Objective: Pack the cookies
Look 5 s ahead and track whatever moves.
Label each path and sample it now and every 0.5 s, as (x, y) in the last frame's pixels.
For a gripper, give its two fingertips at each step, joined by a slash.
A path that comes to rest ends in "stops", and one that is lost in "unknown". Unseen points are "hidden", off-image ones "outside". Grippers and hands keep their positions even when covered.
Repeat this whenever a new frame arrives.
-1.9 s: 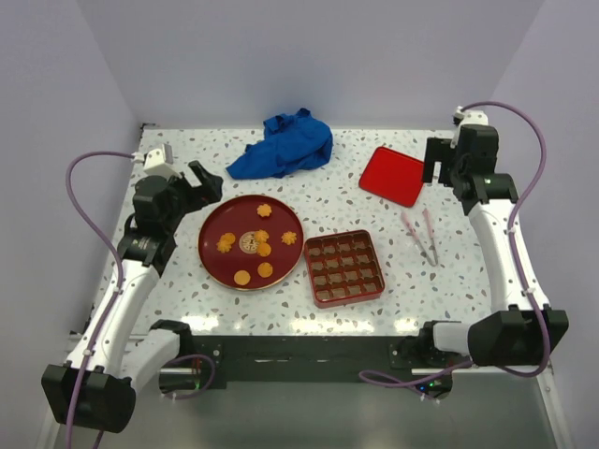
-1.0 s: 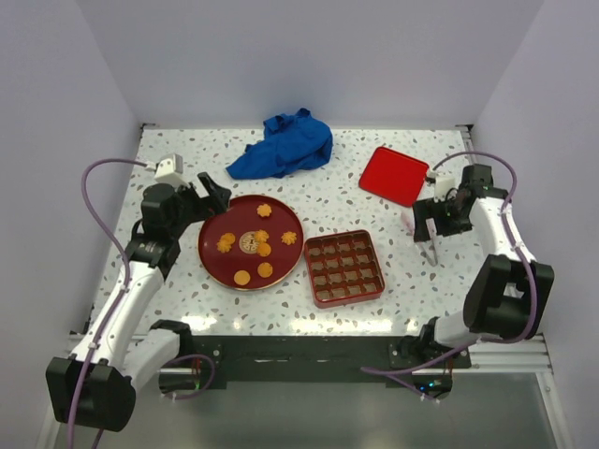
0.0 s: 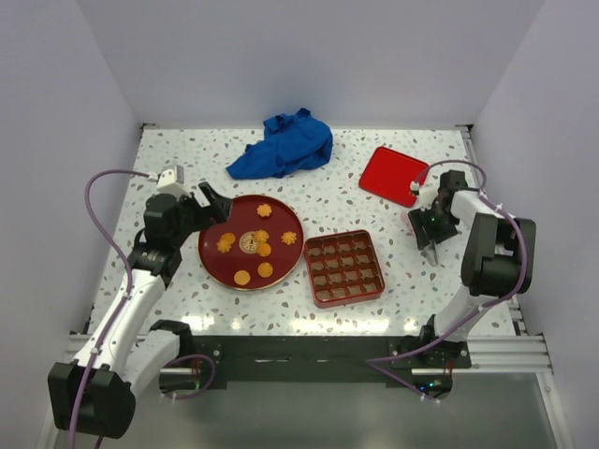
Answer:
pink-tipped metal tongs: (422, 237) (426, 238) (382, 232) (339, 225) (319, 222) (314, 219) (306, 211) (303, 205) (302, 201) stops
robot's left gripper: (202, 208)/(230, 200) (228, 203)/(249, 200) (289, 208)/(301, 214) (309, 205)/(315, 221) (315, 208)/(317, 217) (312, 212)/(313, 214) (303, 202)/(304, 202) (299, 197)/(300, 197) (297, 193)/(298, 193) (296, 193)/(297, 192) (291, 193)/(292, 192)
robot's right gripper: (419, 247)/(435, 242) (423, 247)/(431, 245) (379, 226)/(383, 222) (329, 234)/(330, 231) (320, 235)/(320, 233) (319, 236)/(319, 230) (308, 227)/(309, 222) (304, 223)/(306, 219) (300, 216)/(302, 215) stops

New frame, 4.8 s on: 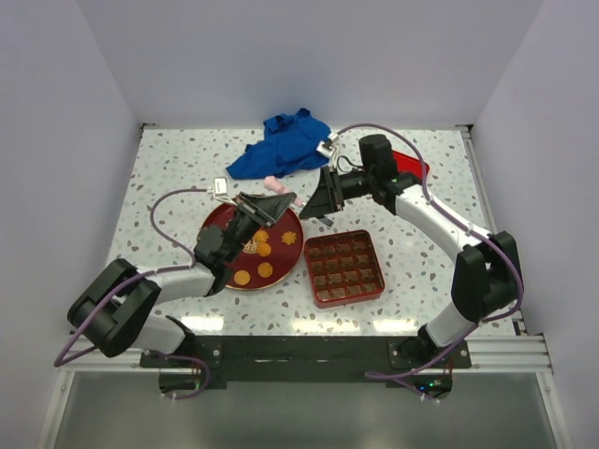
pink-tipped metal tongs: (298, 200) (296, 200) (294, 199) (294, 199) (294, 200) (294, 202) (300, 193) (297, 207) (293, 223) (285, 238) (284, 231)
robot's left gripper: (292, 193)/(293, 192) (290, 194)/(291, 193) (290, 193)/(290, 191) (290, 193)/(290, 191) (290, 194)/(291, 193) (290, 193)/(290, 191) (272, 194)/(276, 191) (226, 189)/(248, 188) (200, 205)/(231, 201) (173, 216)/(208, 208) (172, 218)/(206, 210)
robot's right gripper: (299, 217)/(301, 217) (299, 217)/(301, 217) (298, 216)/(299, 216) (296, 216)/(298, 217) (294, 216)/(296, 218) (294, 216)/(295, 217) (301, 210)/(302, 209) (324, 212)/(328, 206) (309, 232)/(310, 222) (300, 242)/(300, 232) (301, 233)/(302, 223)

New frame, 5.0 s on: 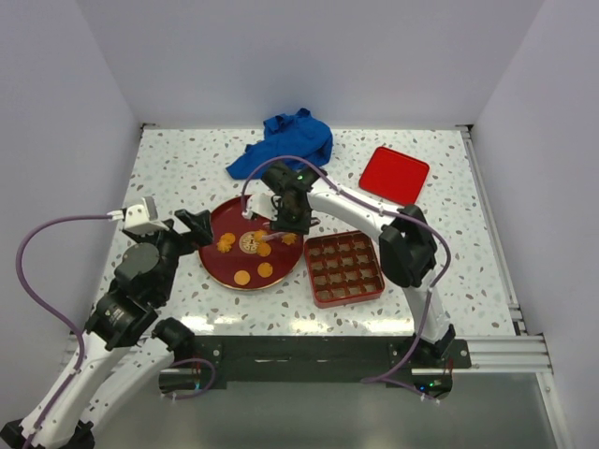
pink-tipped metal tongs: (285, 230) (291, 212) (288, 211) (284, 210) (282, 210) (281, 210) (281, 210) (335, 225) (361, 251) stops
orange flower-shaped cookie: hidden (264, 210) (263, 210) (263, 210) (263, 210) (263, 210) (262, 209) (313, 223) (337, 250) (337, 253) (336, 255)
robot's left gripper: (172, 219)/(206, 210) (175, 220)/(209, 212) (180, 220)/(214, 212) (182, 219)/(215, 211) (183, 219)/(216, 211) (184, 217)/(218, 210) (186, 217)/(219, 209) (196, 216)/(228, 210) (208, 214)/(240, 211) stops
robot's right gripper: (301, 232)/(302, 222) (304, 220)/(306, 211) (301, 220)/(303, 210) (298, 217)/(301, 207) (295, 219)/(298, 209) (294, 218)/(297, 208) (293, 218)/(295, 210) (351, 231)/(352, 221) (378, 260)/(379, 251) (375, 261)/(376, 252) (373, 263)/(375, 254)

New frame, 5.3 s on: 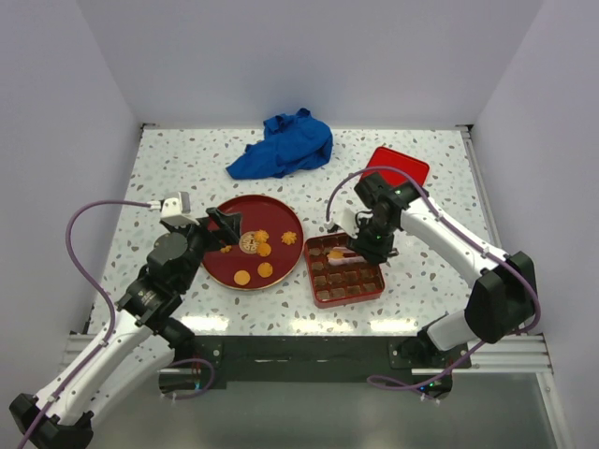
pink-tipped metal tongs: (358, 255) (358, 257) (358, 256) (345, 247) (317, 238) (291, 233) (288, 242) (282, 247) (279, 249) (278, 247) (290, 241)
robot's left gripper: (208, 217)/(239, 213) (207, 217)/(238, 213) (207, 217)/(238, 213) (207, 217)/(238, 213) (205, 221)/(236, 217) (199, 227)/(230, 222) stops
robot's right gripper: (372, 263)/(374, 254) (372, 265)/(374, 255) (371, 265)/(373, 254) (363, 258)/(366, 247) (315, 244)/(316, 234) (303, 241)/(303, 230) (301, 250)/(301, 239) (295, 251)/(295, 240) (294, 254)/(293, 243) (293, 254)/(293, 244) (295, 245)/(295, 235)

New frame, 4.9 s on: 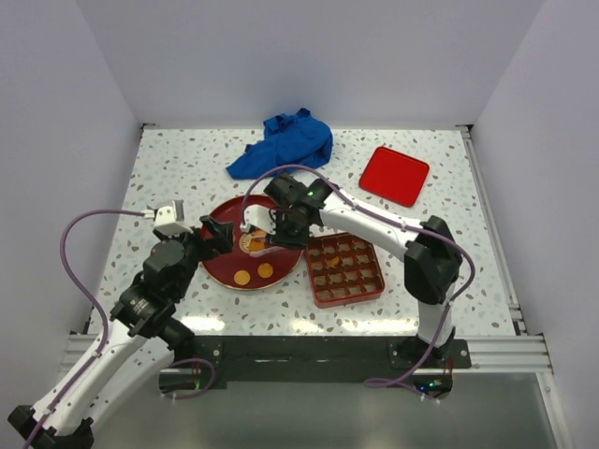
pink-tipped metal tongs: (277, 243) (342, 235) (378, 253) (376, 254) (373, 254) (371, 254) (371, 254) (372, 254) (371, 253) (368, 247) (336, 242)
round orange cookie: (256, 246) (320, 235) (356, 253) (353, 255) (351, 254) (349, 255) (348, 257) stops
robot's left gripper: (200, 228)/(231, 222) (203, 226)/(234, 221) (215, 223)/(245, 219) stops
robot's right gripper: (292, 247)/(292, 237) (355, 243)/(356, 233) (391, 265)/(395, 255) (388, 267)/(391, 258) (385, 265)/(388, 256) (383, 266)/(387, 256) (382, 265)/(386, 254) (382, 263)/(385, 256) (380, 262)/(382, 257) (378, 256)/(380, 251) (355, 255)/(355, 249)

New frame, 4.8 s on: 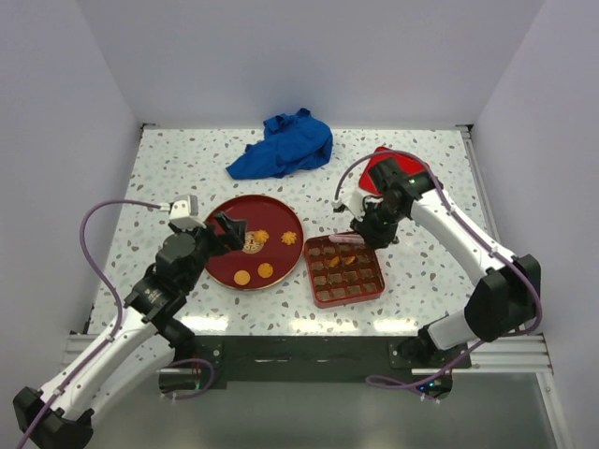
pink-tipped metal tongs: (361, 239) (296, 247) (285, 235) (281, 233) (279, 235) (281, 232) (303, 229) (355, 243) (376, 247) (373, 245) (370, 243)
orange flower-shaped cookie: (261, 237) (261, 237) (261, 237) (260, 237) (259, 237) (261, 234) (279, 231) (332, 242) (352, 245) (350, 243) (347, 241)
robot's left gripper: (214, 224)/(244, 220) (207, 230)/(237, 224) (198, 239)/(228, 230) (198, 239)/(228, 230) (199, 239)/(229, 231) (199, 239)/(229, 231) (199, 238)/(230, 229) (210, 232)/(240, 225) stops
robot's right gripper: (370, 248)/(371, 243) (309, 251)/(309, 243) (293, 238)/(294, 230) (293, 242)/(296, 231) (292, 242)/(295, 232) (291, 242)/(293, 233) (326, 230)/(328, 220) (392, 259)/(396, 250) (385, 254)/(389, 245) stops

